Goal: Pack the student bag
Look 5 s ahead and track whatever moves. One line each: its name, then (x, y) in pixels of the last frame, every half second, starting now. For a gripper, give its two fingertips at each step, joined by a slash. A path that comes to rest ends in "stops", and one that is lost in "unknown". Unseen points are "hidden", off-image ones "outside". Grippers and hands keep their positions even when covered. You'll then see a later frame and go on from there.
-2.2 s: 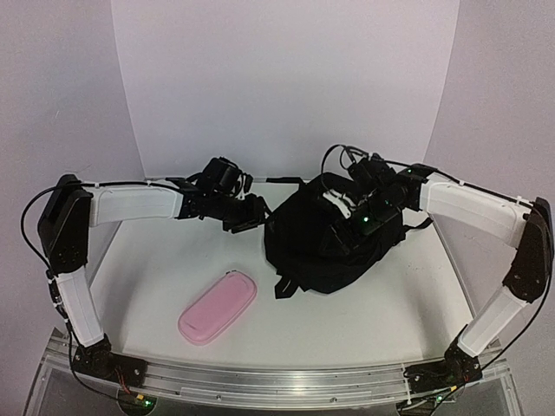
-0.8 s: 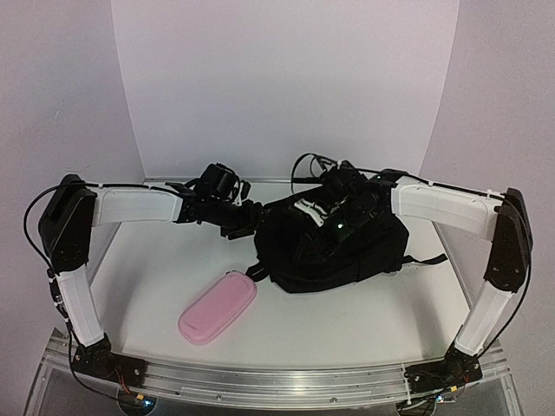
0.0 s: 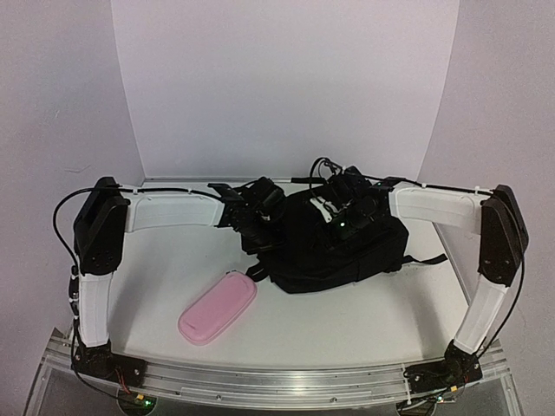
left gripper: (287, 240)/(279, 247) (291, 245)/(284, 251) (292, 248)/(286, 254) (291, 250)/(285, 256) (287, 247)/(282, 253) (282, 237)/(277, 242) (276, 227)/(271, 231) (273, 222)/(269, 226) (273, 221)/(269, 225) (273, 221)/(270, 225) (280, 220)/(276, 224)
right gripper: (312, 246)/(320, 250) (325, 249)/(331, 253) (331, 250)/(336, 254) (330, 251)/(335, 255) (323, 255)/(328, 258) (307, 262)/(313, 265) (291, 268)/(297, 272) (290, 270)/(297, 273) (303, 267)/(310, 271) (316, 265)/(323, 268) (324, 250)/(331, 253)

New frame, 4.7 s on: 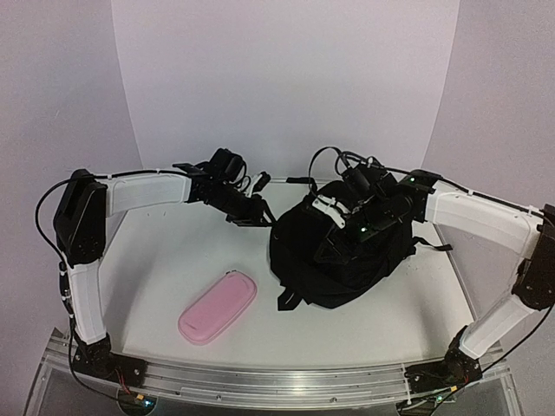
left gripper: (276, 222)/(272, 225) (282, 219)/(278, 223) (284, 238)/(279, 241) (282, 240)/(277, 243) (279, 236)/(275, 238) (275, 226)/(271, 230) (273, 223)/(270, 226) (276, 221)/(272, 225) (279, 221)/(276, 224) (283, 217)/(280, 221) (287, 213)/(284, 216)
right gripper: (314, 258)/(321, 262) (330, 245)/(336, 249) (342, 240)/(347, 244) (341, 240)/(347, 244) (338, 242)/(343, 246) (322, 247)/(327, 250) (291, 253)/(297, 256) (292, 256)/(296, 259) (298, 265)/(302, 267) (300, 269)/(304, 271) (300, 269)/(304, 272)

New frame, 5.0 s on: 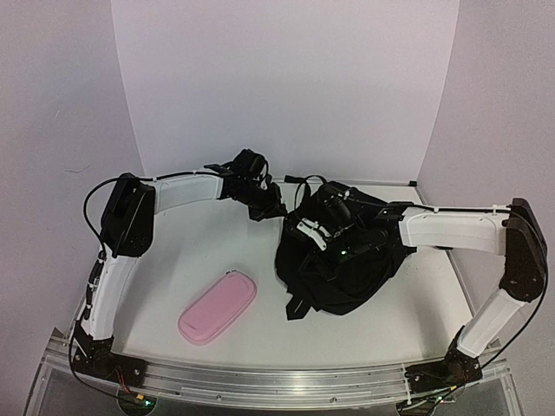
black backpack: (343, 247) (343, 247) (341, 248) (341, 248) (341, 248) (341, 248) (341, 248) (338, 247) (329, 243) stops
left gripper: (287, 212)/(284, 216) (285, 209)/(281, 213) (266, 181)/(250, 195) (274, 199)/(259, 211) (278, 201)/(267, 210) (281, 203)/(275, 208) (289, 202)/(287, 204) (289, 194)/(283, 199) (269, 187)/(253, 200) (270, 208)/(251, 222) (278, 231)/(262, 245)
right gripper: (300, 270)/(304, 272) (300, 270)/(303, 273) (293, 270)/(297, 273) (292, 270)/(296, 273) (292, 271)/(295, 274) (292, 272)/(295, 274) (291, 273)/(295, 275) (285, 269)/(289, 272) (279, 232)/(287, 236) (327, 183)/(340, 191) (361, 199)/(373, 208)

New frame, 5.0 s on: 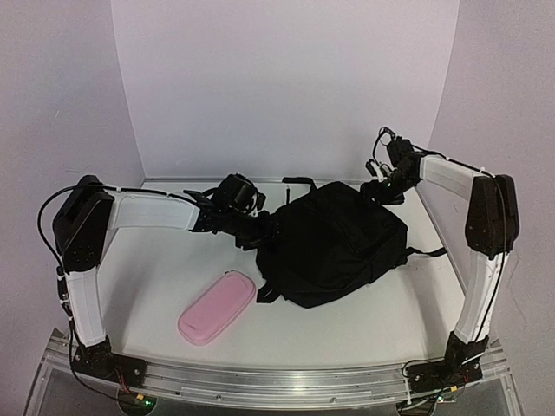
left gripper: (279, 232)/(262, 246) (267, 219)/(259, 228) (264, 226)/(256, 235) (260, 233)/(253, 242) (260, 229)/(253, 237) (268, 210)/(259, 219) (279, 208)/(264, 219) (283, 226)/(273, 235) (281, 233)/(273, 241) (277, 238)/(271, 246) (272, 242)/(266, 248)
right gripper: (360, 198)/(372, 206) (371, 218)/(382, 226) (367, 216)/(378, 224) (362, 215)/(372, 222) (360, 227)/(371, 233) (356, 244)/(367, 249) (331, 227)/(342, 232) (308, 243)/(317, 249) (308, 242)/(316, 246) (310, 238)/(316, 242) (314, 231)/(321, 235)

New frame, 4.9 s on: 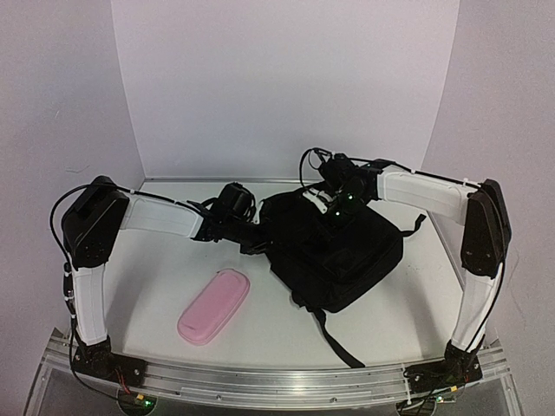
pink pencil case: (213, 307) (213, 307) (213, 307) (213, 307) (213, 307) (224, 306) (232, 296) (246, 274) (274, 272) (281, 275) (287, 223)
left gripper: (273, 242)/(268, 248) (269, 242)/(260, 248) (265, 242)/(253, 248) (261, 242)/(245, 249) (230, 284)/(204, 285) (222, 303)/(201, 303) (224, 296)/(213, 298) (231, 277)/(224, 281) (255, 276)/(249, 280) (267, 274)/(255, 282) (266, 265)/(258, 271)
right gripper: (311, 233)/(317, 237) (327, 223)/(334, 226) (343, 212)/(351, 216) (358, 202)/(368, 205) (341, 203)/(352, 206) (328, 206)/(340, 209) (319, 214)/(331, 217) (310, 230)/(321, 234) (303, 249)/(313, 254) (303, 253)/(309, 258) (314, 205)/(318, 209)

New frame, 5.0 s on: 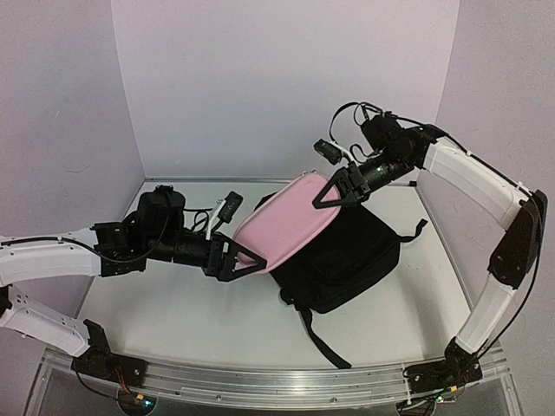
black backpack: (323, 246) (323, 246) (322, 247) (321, 247) (318, 251) (313, 258) stops
pink pencil case: (287, 223) (281, 192) (257, 200) (234, 208) (228, 213) (235, 216) (239, 222) (240, 224) (236, 221) stops
left gripper: (266, 265)/(258, 271) (266, 217)/(260, 223) (248, 220)/(242, 226) (229, 224)/(225, 229) (224, 227)/(219, 232) (227, 230)/(222, 234) (229, 233)/(223, 237) (228, 234)/(223, 238) (223, 230)/(219, 234) stops
right gripper: (314, 205)/(318, 209) (312, 177)/(317, 183) (328, 206)/(335, 211) (344, 235)/(352, 238) (340, 242)/(348, 244) (322, 233)/(330, 236) (315, 228)/(323, 231) (314, 230)/(321, 233) (312, 240)/(320, 242) (312, 248)/(319, 250) (316, 245)/(323, 247)

